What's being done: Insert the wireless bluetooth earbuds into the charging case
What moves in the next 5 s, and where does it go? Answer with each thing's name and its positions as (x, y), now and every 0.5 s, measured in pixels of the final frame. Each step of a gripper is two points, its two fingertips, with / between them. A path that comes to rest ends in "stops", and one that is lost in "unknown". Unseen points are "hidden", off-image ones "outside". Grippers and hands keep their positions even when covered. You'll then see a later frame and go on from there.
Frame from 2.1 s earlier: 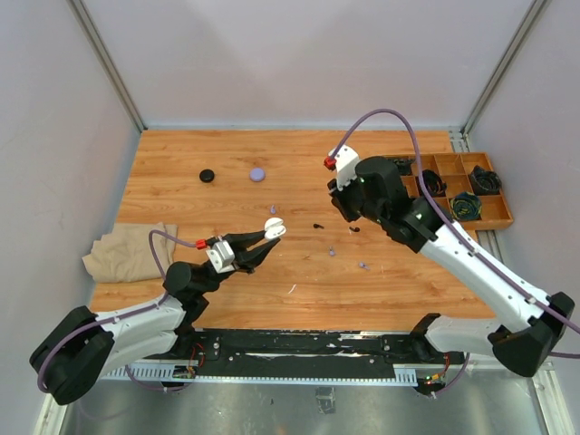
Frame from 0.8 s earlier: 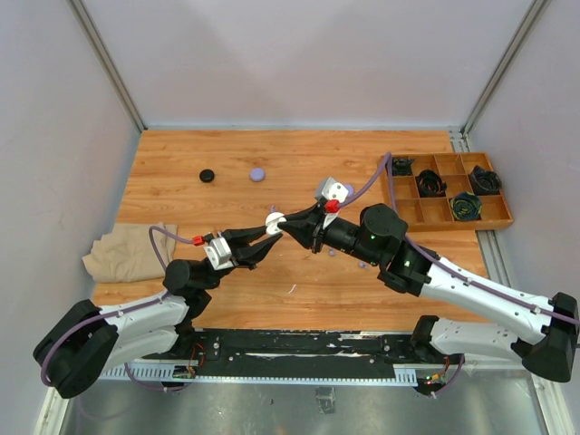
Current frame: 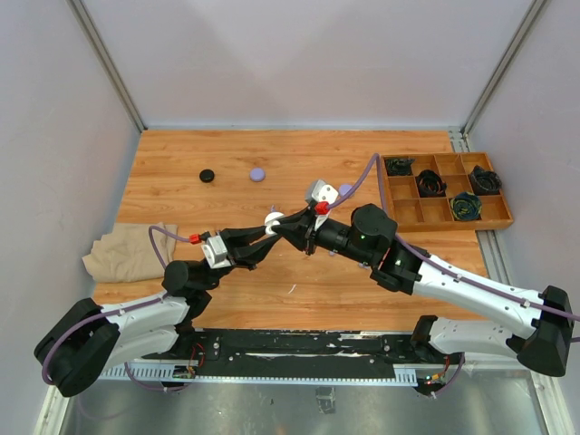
white charging case: (274, 222) (274, 222) (274, 221) (274, 221) (274, 220) (274, 219) (277, 224) (288, 235) (292, 233) (291, 231) (285, 235)
white earbud: (275, 223) (275, 223) (275, 223) (275, 224) (275, 224) (275, 222) (279, 227) (289, 239) (293, 237) hidden hidden
robot's left gripper: (278, 226)/(282, 233) (278, 225)/(281, 232) (279, 225)/(283, 232) (278, 224)/(282, 231) (278, 223)/(282, 230) (276, 223)/(280, 229) (279, 227)/(283, 235) (289, 238)/(291, 246) (293, 237)/(295, 244) (292, 231)/(295, 237) (285, 239)/(289, 242)
robot's right gripper: (272, 226)/(275, 221) (274, 225)/(276, 221) (274, 226)/(277, 221) (274, 226)/(276, 221) (273, 228)/(277, 221) (277, 235)/(284, 221) (285, 241)/(301, 208) (291, 256)/(298, 216) (289, 265)/(290, 226) (293, 257)/(299, 218) (313, 242)/(334, 211)

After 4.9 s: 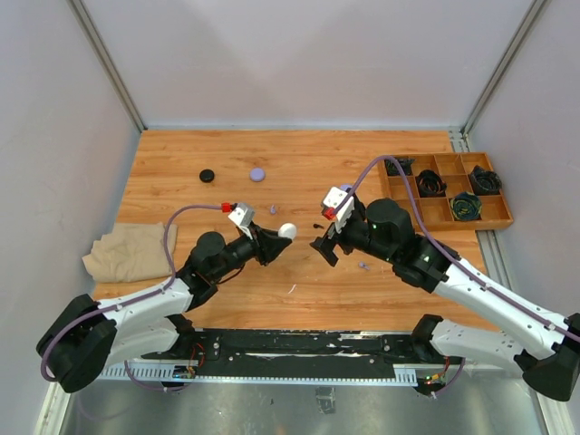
white charging case: (286, 232) (277, 255) (273, 274) stops
robot's left gripper: (287, 236)/(291, 239) (276, 262)/(281, 261) (272, 282)/(277, 280) (268, 285)/(277, 281) (249, 282)/(272, 274) (228, 231)/(259, 225) (233, 181)/(263, 183) (243, 166)/(267, 176) (248, 160)/(267, 169) (250, 168)/(266, 176) (251, 175)/(263, 181)
robot's right gripper: (311, 242)/(330, 210) (322, 240)/(348, 215) (325, 239)/(352, 216) (325, 239)/(353, 217) (325, 240)/(353, 217) stops

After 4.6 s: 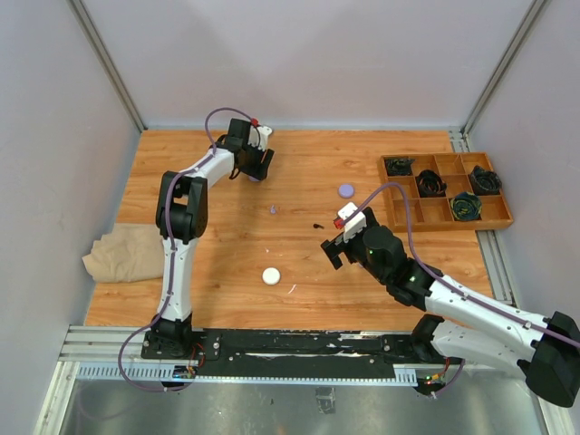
purple charging case: (256, 175) (253, 180) (250, 185) (272, 210) (284, 210) (291, 211) (294, 211) (296, 209) (305, 207) (320, 202) (324, 217)
robot's left gripper: (251, 169)/(265, 176) (249, 179)/(262, 184) (246, 184)/(260, 180) (270, 211)/(280, 200) (282, 212)/(289, 198) (289, 214)/(294, 200) (293, 215)/(297, 201) (293, 213)/(296, 199) (289, 215)/(296, 196) (279, 213)/(295, 208) (284, 216)/(301, 232)
robot's right gripper: (326, 242)/(353, 221) (326, 244)/(353, 223) (319, 242)/(345, 220) (305, 236)/(331, 214) (294, 230)/(319, 211) (292, 222)/(313, 210) (291, 214)/(308, 205) (293, 210)/(300, 207) (303, 209)/(308, 206) (320, 205)/(325, 201) (325, 221)/(329, 215)

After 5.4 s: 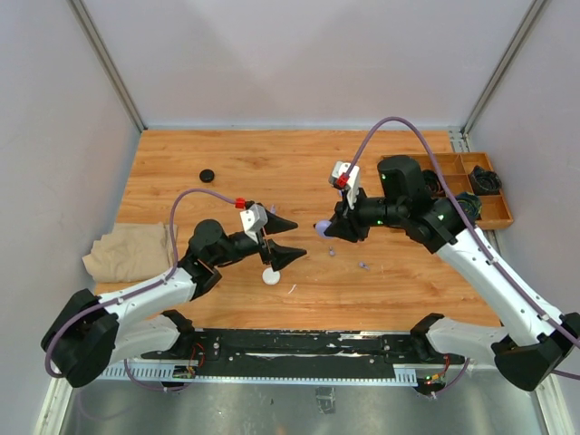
purple charging case: (323, 228) (319, 236) (315, 237) (312, 239) (308, 240) (297, 235) (293, 232) (291, 232) (293, 233) (291, 236) (283, 239)
robot's left gripper: (298, 226)/(307, 251) (314, 234)/(314, 255) (315, 239)/(315, 253) (315, 242)/(315, 252) (312, 240)/(313, 247) (297, 234)/(299, 241) (294, 231)/(296, 238) (293, 232)/(296, 240) (293, 233)/(296, 241) (295, 239)/(297, 246) (285, 241)/(288, 249)
robot's right gripper: (325, 231)/(328, 224) (321, 239)/(322, 233) (317, 240)/(319, 233) (313, 244)/(314, 238) (313, 242)/(315, 229) (313, 247)/(319, 217) (298, 242)/(304, 209) (295, 235)/(301, 204) (295, 234)/(302, 203) (298, 227)/(307, 197) (312, 226)/(327, 200)

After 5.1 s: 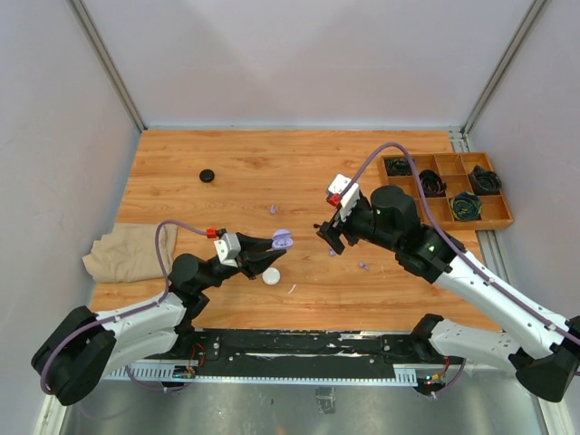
robot's right gripper: (317, 231)/(334, 206) (325, 250)/(345, 233) (324, 258)/(343, 246) (314, 255)/(331, 245) (313, 260)/(328, 250) (310, 266)/(323, 254) (311, 262)/(326, 249) (317, 253)/(337, 247) (324, 254)/(336, 252) stops

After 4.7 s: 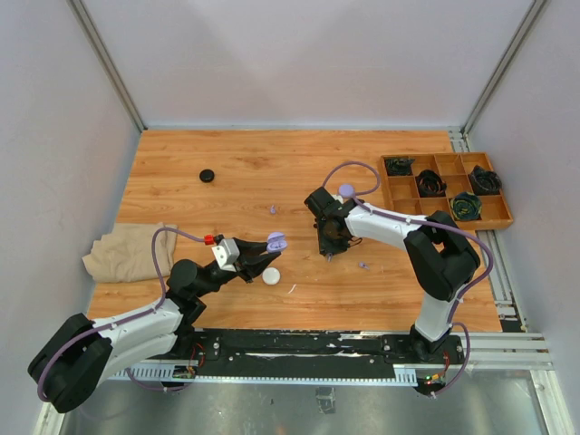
purple earbud: (328, 256) (331, 257) hidden hidden (279, 233) (276, 235) (272, 238) stops
robot's right gripper: (326, 253)/(333, 253) (329, 253)/(334, 252) (321, 233)/(326, 232) (308, 221)/(312, 219) (283, 228)/(287, 224) (271, 235)/(274, 230) (268, 237)/(271, 233) (267, 240)/(271, 235) (265, 247)/(275, 234) (283, 247)/(300, 227) (327, 235)/(348, 226)

